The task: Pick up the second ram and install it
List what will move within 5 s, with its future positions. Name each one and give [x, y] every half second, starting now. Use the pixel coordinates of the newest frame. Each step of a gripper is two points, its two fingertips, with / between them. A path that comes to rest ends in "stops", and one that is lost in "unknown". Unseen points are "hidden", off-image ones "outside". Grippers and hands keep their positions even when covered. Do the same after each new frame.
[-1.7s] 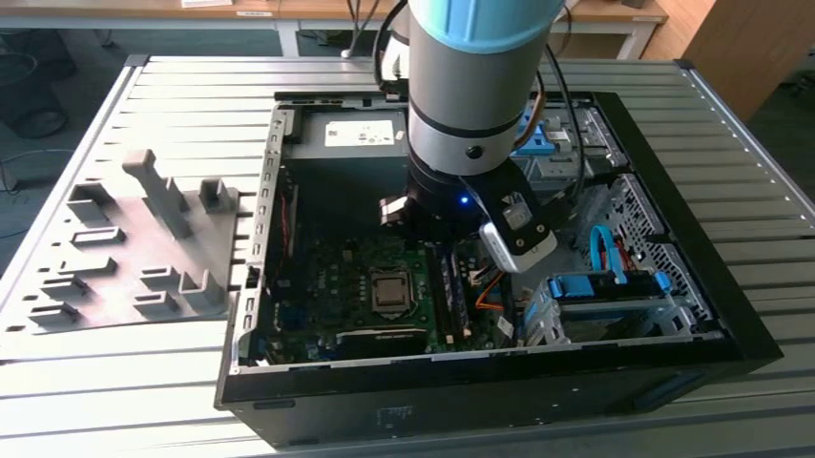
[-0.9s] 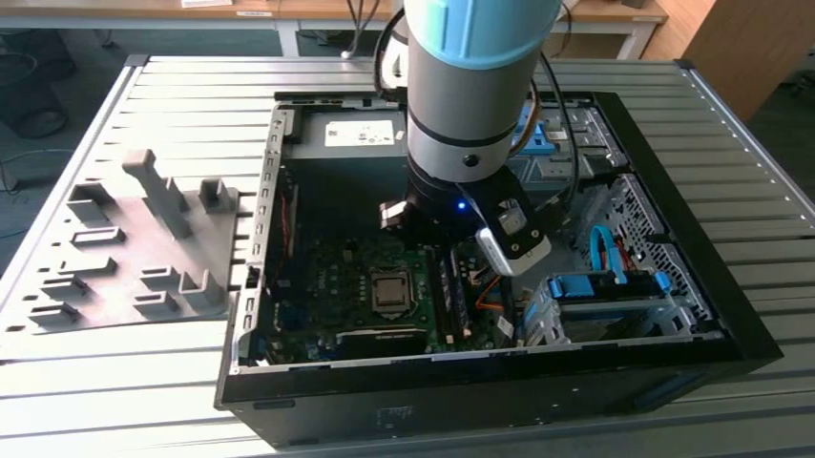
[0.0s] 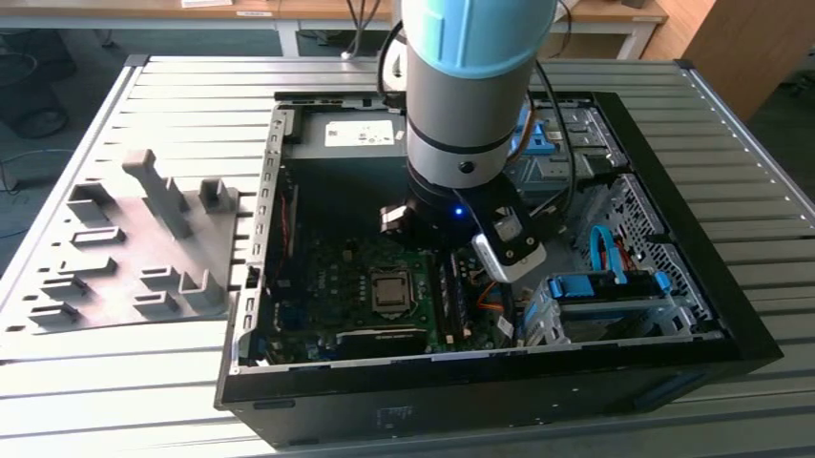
gripper: [447, 260]/[443, 260] [447, 265]/[444, 265] [446, 269]/[443, 269] [447, 273]/[443, 274] [446, 272]/[443, 272] [448, 274]/[444, 274] stops

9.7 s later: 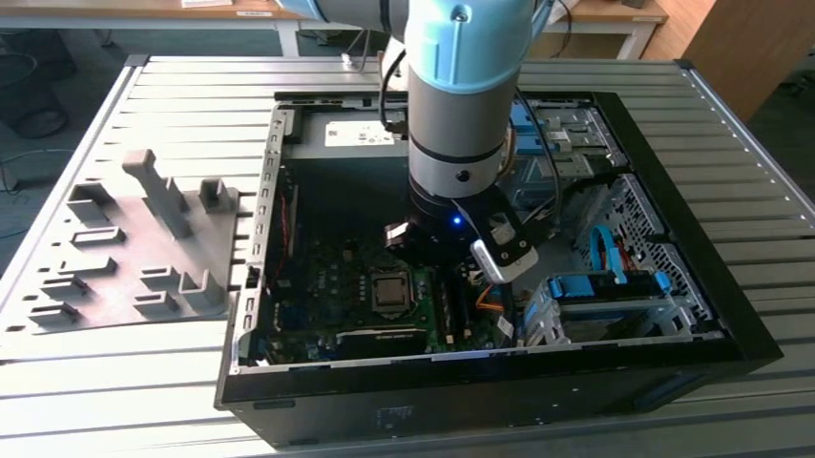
gripper: [447, 277]/[444, 278] [447, 278]/[444, 279] [447, 279]/[444, 280] [447, 281]/[444, 281] [447, 282]/[444, 282] [447, 282]/[444, 282] [450, 280]/[441, 281] [453, 267]/[443, 268] [450, 256]/[450, 256] stops

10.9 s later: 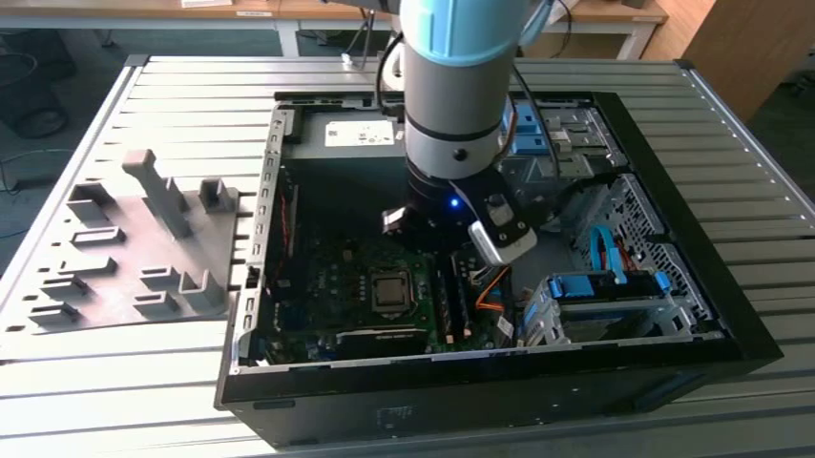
gripper: [443, 265]/[443, 265] [445, 279]/[445, 279] [451, 286]/[450, 286] [453, 291]/[453, 291] [453, 295]/[453, 295] [452, 297]/[452, 297] [452, 296]/[452, 296] [454, 291]/[453, 291] [452, 278]/[451, 278] [449, 263]/[448, 263] [450, 256]/[450, 256]

